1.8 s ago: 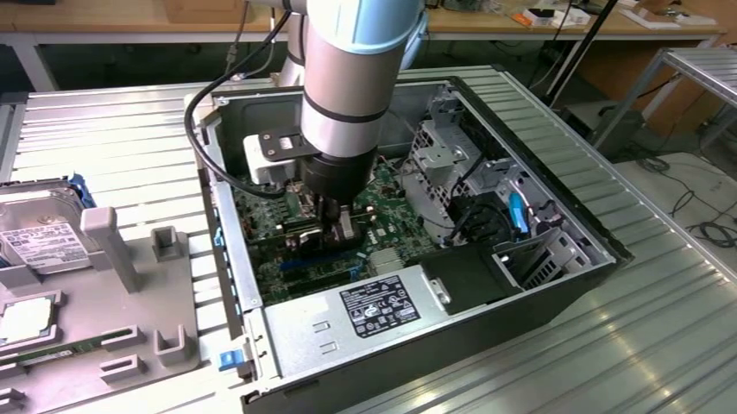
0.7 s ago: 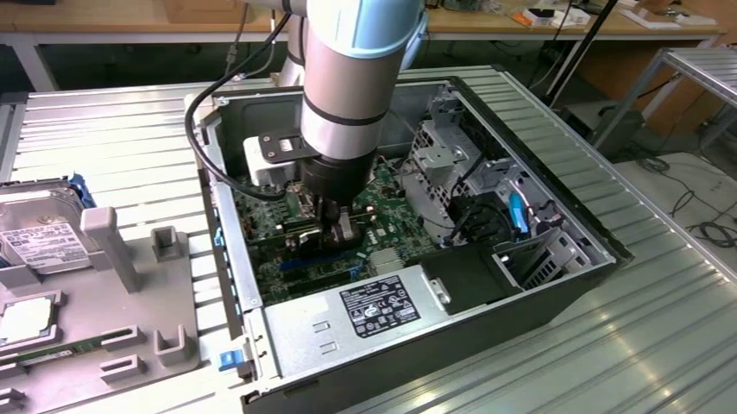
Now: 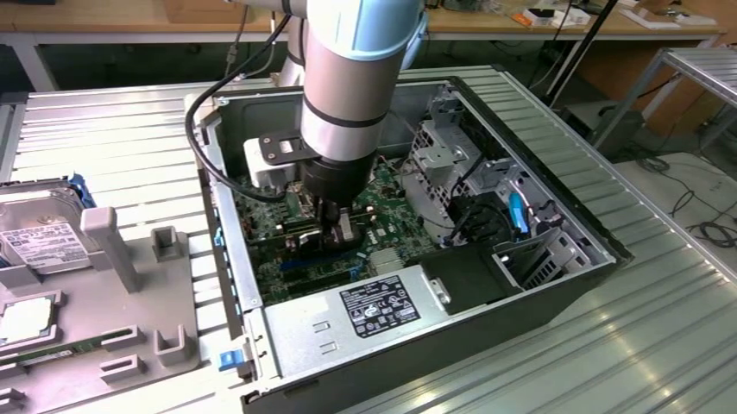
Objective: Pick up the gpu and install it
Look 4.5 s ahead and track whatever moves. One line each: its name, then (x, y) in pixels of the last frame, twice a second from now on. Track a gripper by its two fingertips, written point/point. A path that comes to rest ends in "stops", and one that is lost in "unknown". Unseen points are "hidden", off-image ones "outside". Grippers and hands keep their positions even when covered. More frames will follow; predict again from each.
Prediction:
gripper: (320, 234)/(324, 244) (320, 234)/(324, 245) (320, 235)/(324, 246) (320, 235)/(323, 246) (318, 236)/(322, 247) (318, 236)/(322, 247) (318, 238)/(321, 249) (317, 232)/(324, 255) (317, 227)/(324, 250) (319, 213)/(326, 237)

